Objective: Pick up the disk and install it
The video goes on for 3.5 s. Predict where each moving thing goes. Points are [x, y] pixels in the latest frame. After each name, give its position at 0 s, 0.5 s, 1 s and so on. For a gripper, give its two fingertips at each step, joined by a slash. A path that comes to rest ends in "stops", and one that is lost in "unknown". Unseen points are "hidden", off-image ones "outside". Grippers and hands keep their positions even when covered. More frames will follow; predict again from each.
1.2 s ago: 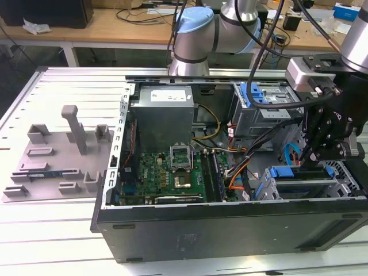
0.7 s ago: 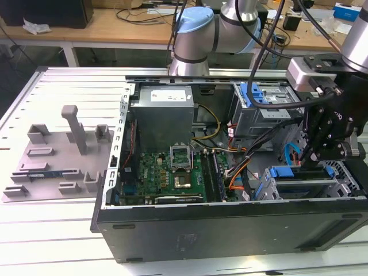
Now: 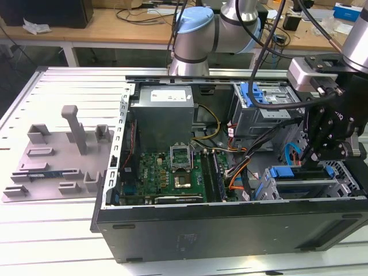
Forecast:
gripper: [307, 161]/[308, 164] [307, 161]/[308, 164] [306, 162]/[308, 165] [306, 163]/[308, 166] [305, 165]/[306, 168] [306, 157]/[311, 166] [316, 144]/[322, 153] [320, 146]/[320, 147]

